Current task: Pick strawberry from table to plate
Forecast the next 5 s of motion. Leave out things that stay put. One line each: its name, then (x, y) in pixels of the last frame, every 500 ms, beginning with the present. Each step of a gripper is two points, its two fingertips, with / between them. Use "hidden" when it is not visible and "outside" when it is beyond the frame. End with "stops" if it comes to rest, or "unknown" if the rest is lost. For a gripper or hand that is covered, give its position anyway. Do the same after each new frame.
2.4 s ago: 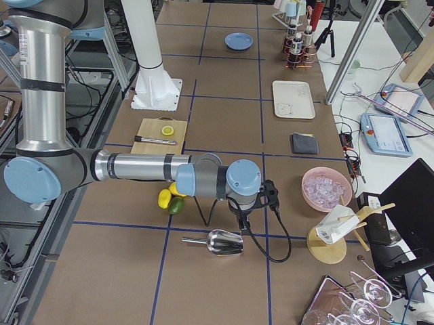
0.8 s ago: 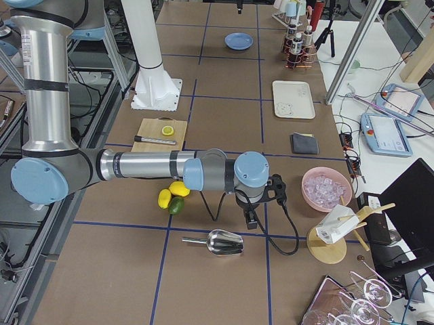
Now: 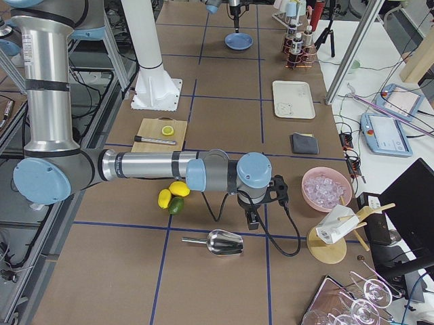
blue plate: (239, 41) (239, 40) (239, 40) (239, 39) (240, 54) (241, 71) (240, 84) (235, 91) (233, 93) stops
robot's left gripper: (238, 30)/(237, 34) (240, 32)/(240, 36) (241, 35)/(241, 35) (240, 33)/(240, 33) (250, 34)/(250, 35) (241, 65)/(241, 65) (230, 81)/(231, 81) (229, 83)/(229, 83) (228, 78)/(230, 80) (232, 65)/(237, 69) (234, 62)/(238, 66)
robot's right gripper: (246, 198)/(251, 223) (249, 196)/(252, 221) (249, 196)/(252, 220) (250, 195)/(253, 219) (249, 194)/(252, 219) (254, 181)/(254, 204) (255, 168)/(254, 188) (255, 166)/(253, 185) (253, 164)/(252, 183) (243, 168)/(242, 185) (230, 173)/(229, 189)

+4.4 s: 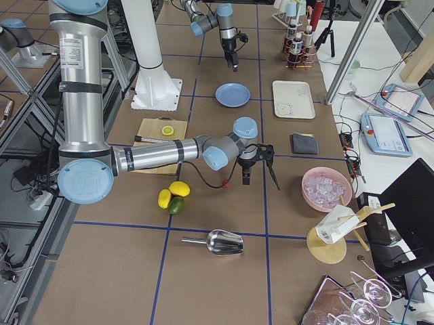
red strawberry: (226, 183) (226, 183) (226, 183) (227, 179) (231, 168) (234, 158) (235, 139) (234, 115) (234, 95) stops
robot's left gripper: (230, 69)/(235, 72) (233, 62)/(238, 66) (234, 62)/(239, 66) (234, 62)/(239, 66) (234, 61)/(239, 65) (240, 55)/(244, 59) (254, 34)/(256, 40) (258, 17)/(258, 24) (262, 4)/(260, 12) stops
robot's right gripper: (248, 166)/(247, 184) (232, 171)/(232, 188) (228, 175)/(227, 190) (228, 180)/(228, 186) (229, 176)/(229, 182) (235, 156)/(235, 162) (240, 119)/(240, 124) (237, 97)/(236, 101) (234, 93)/(234, 97) stops

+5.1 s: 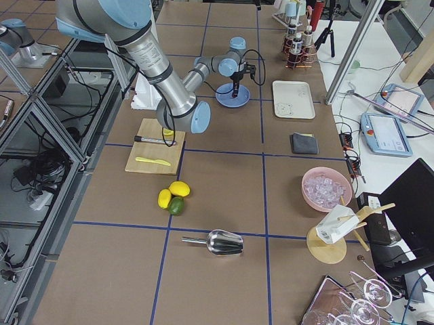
robot's left gripper: (261, 2)/(259, 11) (261, 2)/(259, 11) (261, 2)/(259, 11) outside/(256, 7) outside outside/(242, 0) stops
robot's right gripper: (236, 94)/(236, 97) (237, 88)/(236, 96) (246, 72)/(245, 83) (254, 88)/(255, 101) (250, 138)/(255, 156) (240, 182)/(245, 204) (235, 198)/(239, 221) (230, 211)/(232, 236) stops

